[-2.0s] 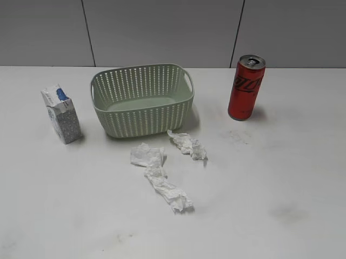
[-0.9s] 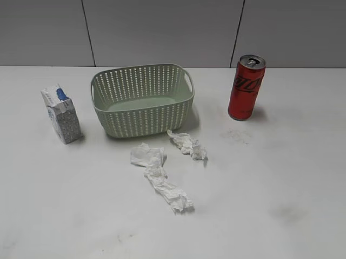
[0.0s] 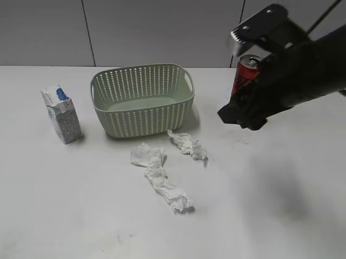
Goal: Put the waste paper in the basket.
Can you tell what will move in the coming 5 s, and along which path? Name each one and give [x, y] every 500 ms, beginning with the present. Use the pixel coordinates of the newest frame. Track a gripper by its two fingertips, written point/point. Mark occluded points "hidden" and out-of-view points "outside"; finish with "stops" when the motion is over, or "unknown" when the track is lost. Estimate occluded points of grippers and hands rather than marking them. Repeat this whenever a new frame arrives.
small crumpled white tissue: [188, 145] [188, 145] [187, 133] [186, 103] [186, 74] [157, 9] [140, 99] [143, 105] stops
robot's right gripper: [226, 114]/[248, 95] [199, 134]/[218, 117] [185, 150]/[203, 134] [191, 152]/[198, 146] [196, 110]/[197, 110] [158, 21]/[158, 21] [136, 74]/[155, 62] [131, 70]/[159, 55] [159, 185]/[179, 168] [168, 205]/[182, 188] [178, 167]/[178, 167]

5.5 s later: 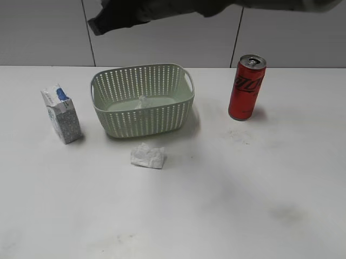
folded white tissue: [148, 156] [148, 156] [148, 156] [148, 156] [148, 156] [148, 156] [165, 160] [120, 51] [122, 79] [129, 109] [129, 110]
robot's right gripper: [111, 7]/[111, 7] [114, 76]/[115, 76] [109, 89]/[134, 73] [147, 118]/[171, 101] [139, 156]/[158, 139] [141, 165]/[158, 148] [164, 169]/[164, 169] [127, 54]/[127, 54] [125, 80]/[131, 74] [128, 70]/[150, 50] [248, 22]/[276, 15]

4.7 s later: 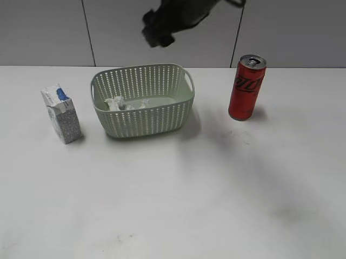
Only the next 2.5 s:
robot's right gripper: [156, 40]/[180, 24] [287, 31]/[317, 26] [302, 35]/[334, 35] outside outside outside

